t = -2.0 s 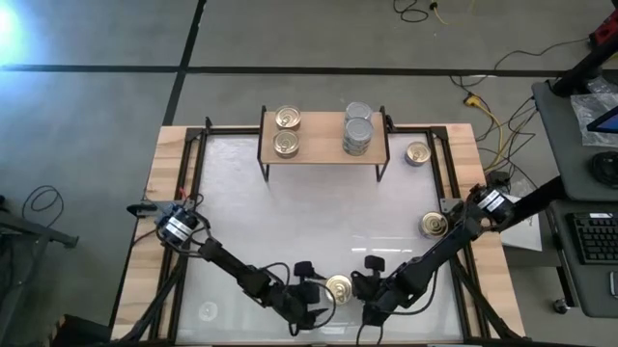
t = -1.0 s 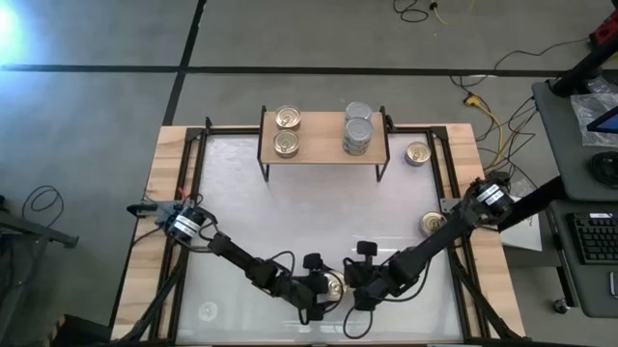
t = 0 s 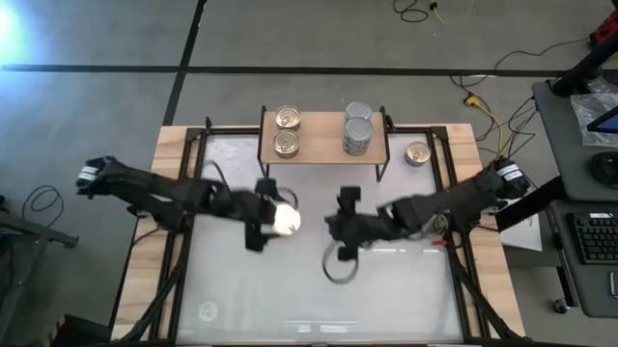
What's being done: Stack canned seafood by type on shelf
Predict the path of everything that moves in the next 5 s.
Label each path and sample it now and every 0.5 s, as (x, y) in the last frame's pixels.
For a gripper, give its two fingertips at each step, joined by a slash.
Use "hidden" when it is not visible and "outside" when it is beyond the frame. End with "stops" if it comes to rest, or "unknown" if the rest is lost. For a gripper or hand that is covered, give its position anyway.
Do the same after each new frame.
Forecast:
short gold pull-tab can: (285, 220) (284, 191) (283, 162) (283, 139) (282, 138) (282, 137) (283, 137) stops
robot's left gripper: (291, 207)/(287, 234) (276, 149)/(270, 175) (285, 134)/(280, 156) (292, 131)/(287, 153) (290, 127)/(286, 150) (289, 129)/(286, 151) (289, 129)/(286, 151) (285, 127)/(281, 150) (276, 119)/(274, 142) (267, 123)/(268, 146) (269, 113)/(274, 136)
robot's right gripper: (327, 223)/(327, 223) (296, 177)/(296, 177) (289, 140)/(289, 140) (283, 137)/(283, 137) (283, 138)/(283, 138) (282, 137)/(282, 137) (280, 136)/(280, 136) (283, 142)/(283, 142) (282, 139)/(282, 138) (295, 125)/(295, 125) (300, 128)/(300, 128)

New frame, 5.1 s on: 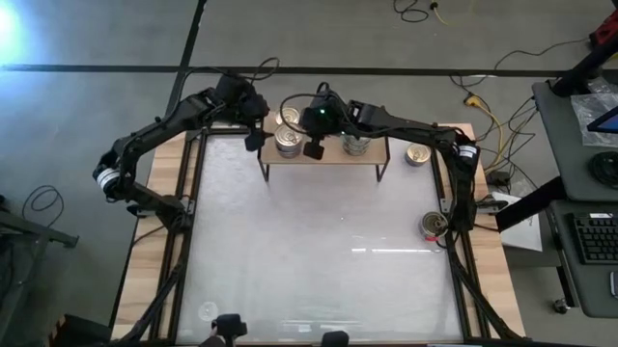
short gold pull-tab can: (434, 225) (434, 225) (434, 225) (434, 225) (434, 225) (434, 225) (434, 225) (434, 225) (416, 241) (392, 251) (367, 252)
robot's left gripper: (270, 112)/(274, 135) (265, 102)/(272, 125) (267, 107)/(273, 130) (269, 112)/(274, 135) (258, 105)/(265, 129) (279, 143)/(275, 171) (288, 207)/(280, 235) (291, 238)/(284, 266) (296, 252)/(296, 279) (308, 269)/(307, 296) (322, 256)/(324, 283)
robot's right gripper: (301, 129)/(301, 129) (303, 134)/(303, 134) (303, 133)/(303, 133) (304, 132)/(304, 132) (308, 121)/(308, 121) (315, 187)/(315, 187) (388, 232)/(388, 232) (428, 221)/(428, 221) (411, 226)/(411, 226) (382, 260)/(382, 260) (389, 244)/(389, 244)

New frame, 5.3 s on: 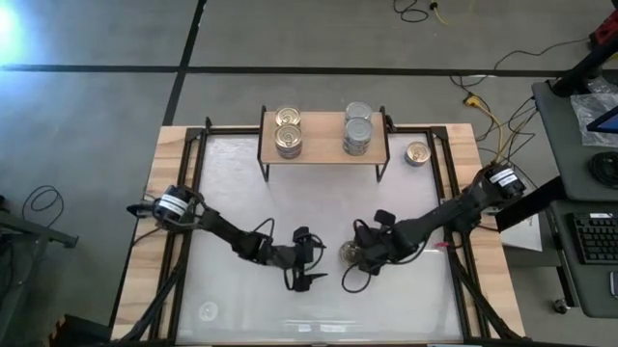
short gold pull-tab can: (351, 254) (351, 256) (351, 256) (348, 260) (327, 252) (301, 236) (274, 185) (267, 119) (272, 92) (277, 104) (279, 107)
robot's left gripper: (326, 250)/(327, 275) (333, 241)/(333, 266) (350, 248)/(348, 273) (351, 251)/(350, 274) (331, 243)/(332, 267) (305, 230)/(306, 256) (277, 183)/(281, 211) (266, 112)/(274, 134) (266, 89)/(278, 106) (270, 101)/(281, 116) (275, 103)/(284, 118)
robot's right gripper: (366, 242)/(366, 242) (371, 256)/(371, 256) (363, 260)/(363, 260) (362, 258)/(362, 258) (356, 251)/(356, 251) (337, 237)/(337, 237) (330, 219)/(330, 219) (320, 174)/(320, 174) (311, 129)/(311, 129) (298, 117)/(298, 117) (280, 101)/(280, 101)

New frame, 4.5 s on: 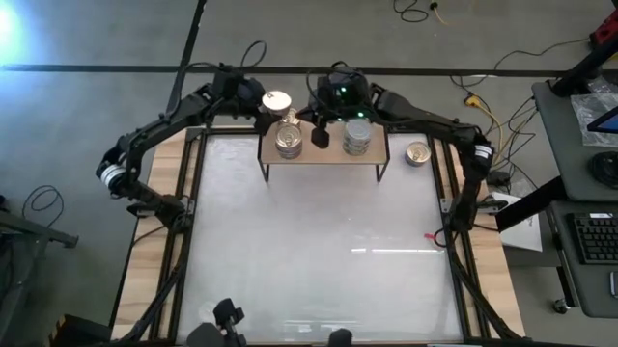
short gold pull-tab can: (277, 104) (279, 107) (281, 110) (283, 111) stops
robot's left gripper: (270, 101)/(281, 116) (275, 103)/(284, 118) (276, 106)/(283, 124) (279, 107)/(286, 125) (281, 108)/(288, 128) (270, 106)/(276, 126) (257, 94)/(268, 113) (256, 90)/(270, 109) (254, 90)/(268, 108) (248, 97)/(262, 115) (259, 127)/(268, 147)
robot's right gripper: (298, 117)/(298, 117) (280, 101)/(280, 101) (276, 107)/(276, 107) (279, 111)/(279, 111) (284, 114)/(284, 114) (285, 113)/(285, 113) (280, 109)/(280, 109) (299, 102)/(299, 102) (301, 104)/(301, 104) (310, 104)/(310, 104) (310, 141)/(310, 141)

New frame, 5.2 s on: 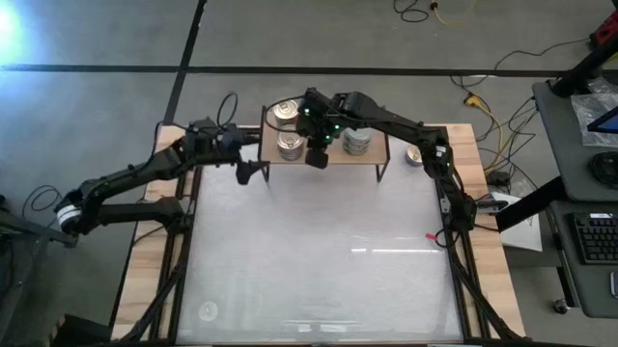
robot's left gripper: (262, 140)/(270, 161) (265, 149)/(273, 170) (270, 153)/(276, 175) (276, 165)/(279, 190) (283, 173)/(281, 200) (300, 195)/(296, 222) (310, 220)/(305, 249) (321, 227)/(317, 256) (322, 228)/(318, 257) (318, 234)/(315, 262) (317, 228)/(317, 256)
robot's right gripper: (308, 147)/(308, 147) (304, 152)/(304, 152) (302, 150)/(302, 150) (311, 149)/(311, 149) (332, 181)/(332, 181) (360, 203)/(360, 203) (408, 161)/(408, 161) (451, 120)/(451, 120) (427, 135)/(427, 135) (415, 165)/(415, 165) (409, 154)/(409, 154)

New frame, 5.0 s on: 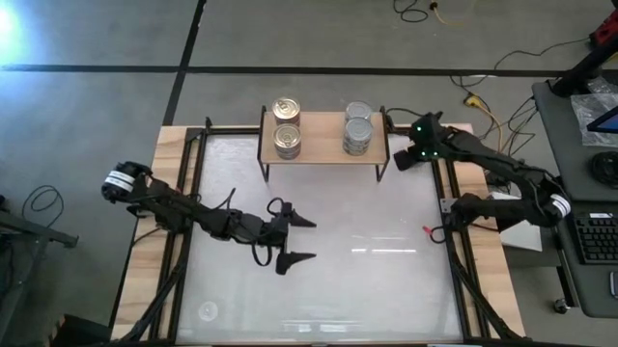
short gold pull-tab can: (417, 153) (416, 155) (415, 163) (401, 182) (379, 215) (354, 230) (345, 236) (344, 236) (341, 236) stops
robot's left gripper: (317, 228)/(317, 256) (317, 228)/(315, 257) (312, 232)/(311, 260) (304, 227)/(303, 256) (307, 222)/(311, 249) (311, 239)/(321, 263) (321, 239)/(334, 261) (314, 224)/(328, 243) (312, 233)/(324, 254) (319, 234)/(330, 256) (327, 229)/(334, 253)
robot's right gripper: (409, 154)/(409, 154) (414, 149)/(414, 149) (418, 168)/(418, 168) (407, 190)/(407, 190) (390, 221)/(390, 221) (346, 236)/(346, 236) (370, 228)/(370, 228) (357, 244)/(357, 244) (363, 232)/(363, 232) (349, 245)/(349, 245) (350, 242)/(350, 242)

